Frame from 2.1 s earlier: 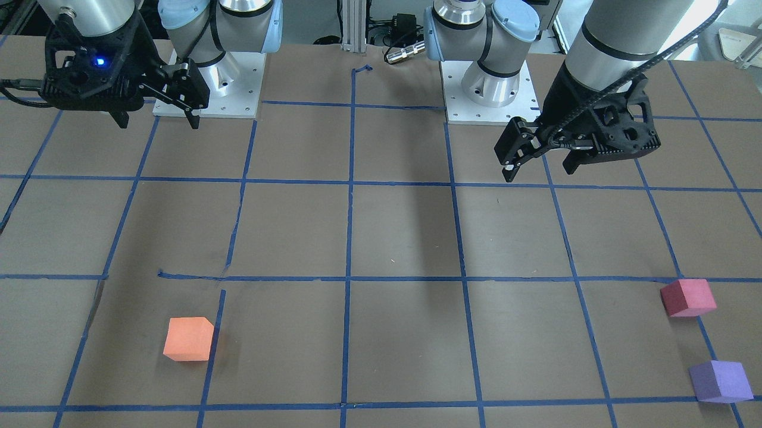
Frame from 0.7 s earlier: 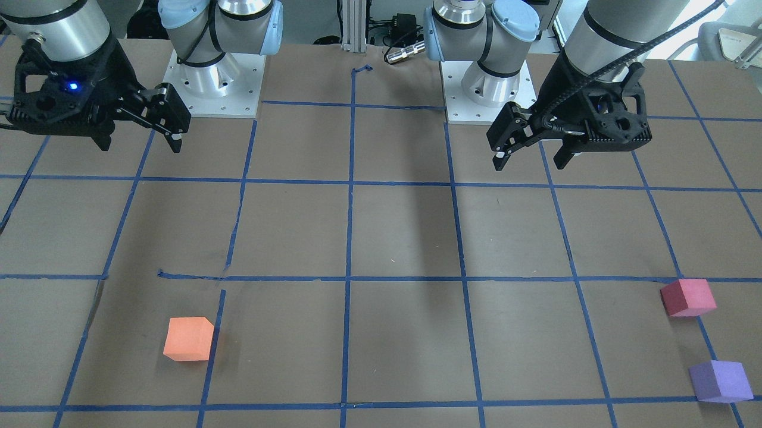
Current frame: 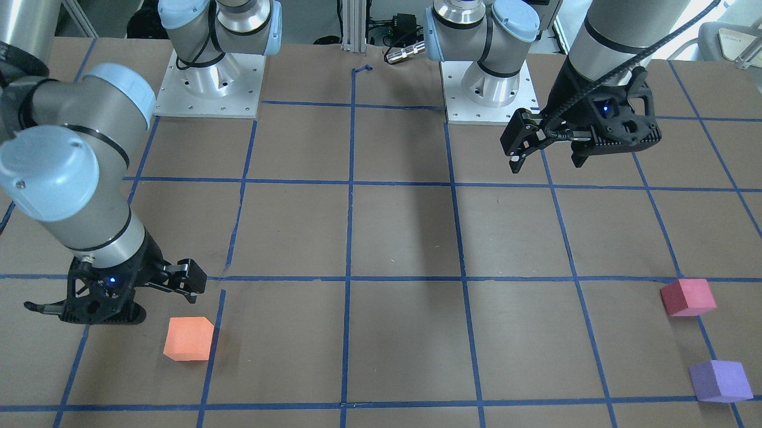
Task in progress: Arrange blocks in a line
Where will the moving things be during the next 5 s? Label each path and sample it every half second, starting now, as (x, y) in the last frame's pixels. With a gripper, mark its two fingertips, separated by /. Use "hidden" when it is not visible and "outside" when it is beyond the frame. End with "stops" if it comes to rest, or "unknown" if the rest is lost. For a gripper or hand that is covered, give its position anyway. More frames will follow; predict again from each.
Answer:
orange block: (189, 339) (189, 339) (202, 337) (239, 332) (276, 327) (311, 323) (347, 320) (361, 320) stops
robot's left gripper: (571, 164)/(514, 170) (571, 167)/(515, 173) (571, 168)/(515, 174) (554, 172)/(500, 175) (548, 173)/(494, 175) (549, 172)/(495, 174) (549, 174)/(495, 176) (551, 174)/(497, 177) (554, 174)/(500, 177) (554, 174)/(500, 178) (556, 207)/(502, 212)
robot's right gripper: (191, 296)/(133, 296) (206, 335)/(154, 335) (211, 343)/(162, 343) (208, 342)/(179, 342) (278, 329)/(248, 328) (357, 308)/(329, 306) (374, 318)/(347, 317) (375, 322)/(347, 322) (376, 322)/(347, 322) (380, 321)/(332, 320) (314, 303)/(259, 301)

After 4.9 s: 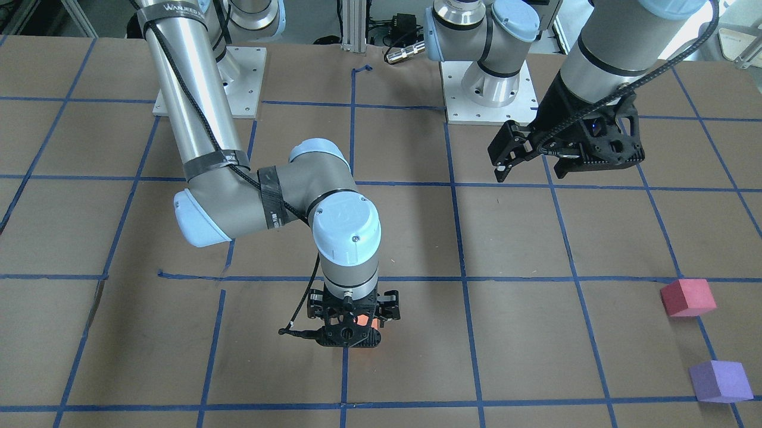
orange block: (361, 323) (361, 323) (361, 323) (361, 323) (361, 323) (383, 329) (494, 341) (645, 341) (698, 337) (722, 332) (727, 332)
robot's left gripper: (556, 191)/(502, 195) (535, 261)/(482, 265) (456, 315)/(405, 319) (395, 326)/(347, 329) (383, 326)/(338, 328) (382, 327)/(357, 328) (501, 351)/(477, 357) (654, 343)/(633, 354) (729, 340)/(709, 350) (731, 335)/(710, 342) (736, 333)/(711, 335)
robot's right gripper: (340, 311)/(287, 309) (244, 268)/(183, 267) (221, 164)/(156, 162) (221, 144)/(159, 141) (211, 146)/(147, 142) (206, 145)/(141, 141) stops

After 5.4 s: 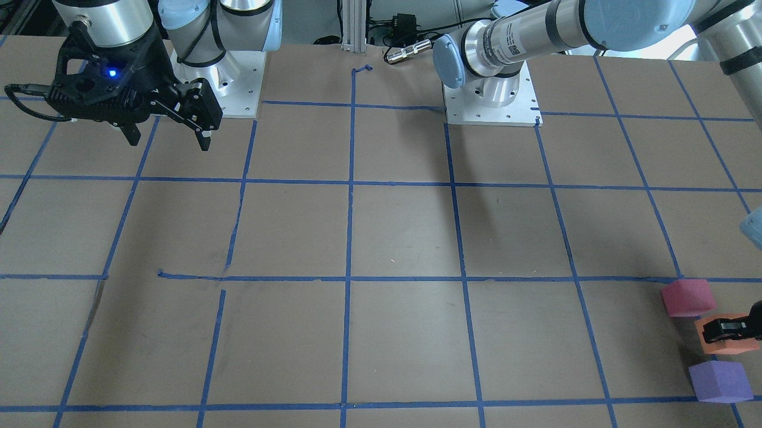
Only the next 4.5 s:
orange block: (727, 333) (713, 336) (703, 339) stops
robot's left gripper: (732, 337)/(707, 338) (714, 344)/(691, 343) (707, 343)/(684, 343) (712, 346)/(677, 345) (740, 333)/(696, 331) (747, 259)/(700, 259) (655, 221)/(605, 229) (549, 191)/(492, 194) (532, 163)/(477, 165) (546, 144)/(489, 148)

